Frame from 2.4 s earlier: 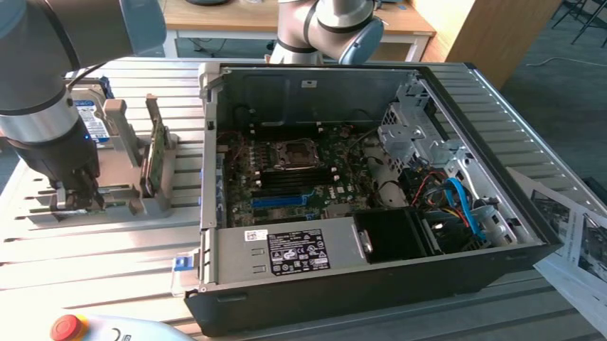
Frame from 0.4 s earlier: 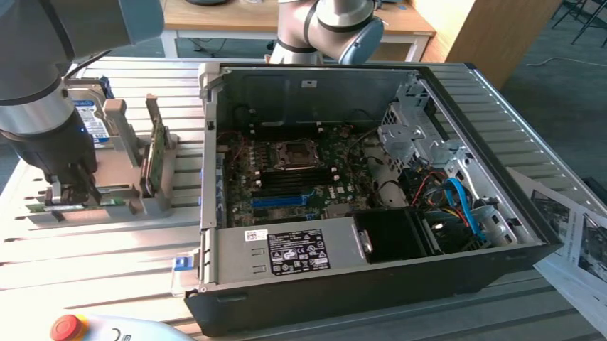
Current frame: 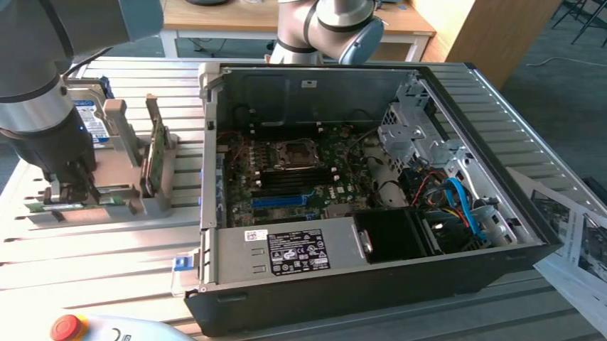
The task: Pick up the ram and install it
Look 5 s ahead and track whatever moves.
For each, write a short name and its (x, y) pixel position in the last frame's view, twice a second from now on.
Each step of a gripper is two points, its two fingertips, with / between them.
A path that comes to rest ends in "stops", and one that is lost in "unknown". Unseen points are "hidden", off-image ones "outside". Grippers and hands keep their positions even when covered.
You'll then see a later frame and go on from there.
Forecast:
green RAM stick: (75, 205) (74, 203) (72, 200) (70, 197) (68, 194) (65, 190) (63, 187) (60, 183) (54, 175) (47, 165) (39, 156)
gripper: (93, 202)/(92, 202) (92, 200)/(91, 201) (91, 198)/(90, 199) (89, 196)/(89, 197) (87, 193)/(87, 194) (85, 190)/(85, 191) (82, 186)/(82, 187) (79, 181)/(78, 182) (74, 175)/(74, 176) (70, 169)/(70, 170) (58, 152)/(58, 153)

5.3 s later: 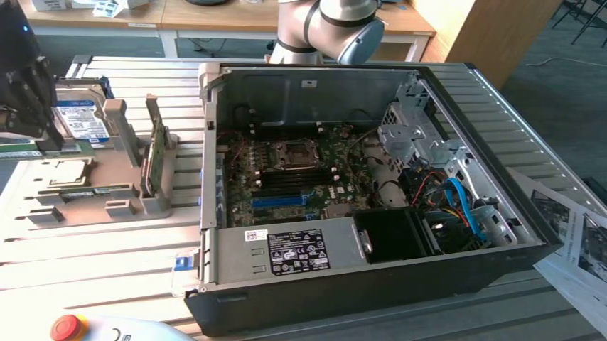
green RAM stick: (35, 150) (30, 144) (26, 138) (21, 132) (16, 126) (13, 123) (12, 122) (11, 120) (10, 119) (14, 119) (20, 119)
gripper: (55, 148)/(55, 149) (50, 142)/(50, 143) (45, 135)/(45, 136) (40, 129)/(40, 130) (36, 123)/(36, 124) (32, 117)/(32, 118) (31, 115)/(30, 116) (31, 115)/(30, 116) (31, 115)/(30, 116) (36, 115)/(35, 117) (43, 117)/(42, 118)

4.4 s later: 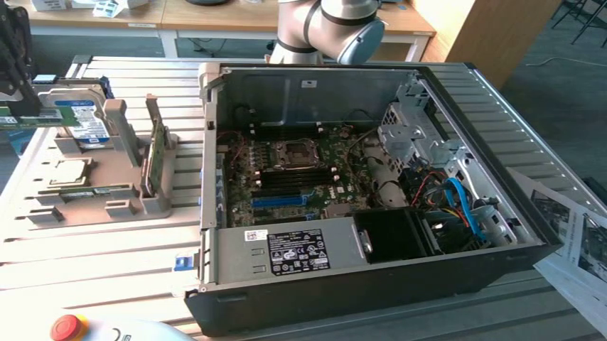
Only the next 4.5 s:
green RAM stick: (12, 118) (19, 119) (26, 121) (33, 122) (41, 123) (51, 125) (62, 126) (73, 127) (86, 128) (101, 129)
gripper: (34, 115)/(34, 116) (41, 116)/(41, 117) (48, 118)/(48, 119) (57, 119)/(57, 120) (67, 120)/(66, 121) (77, 122)/(77, 123) (89, 123)/(88, 124) (101, 124)/(101, 125) (115, 125)/(114, 127) (128, 127)/(128, 128)

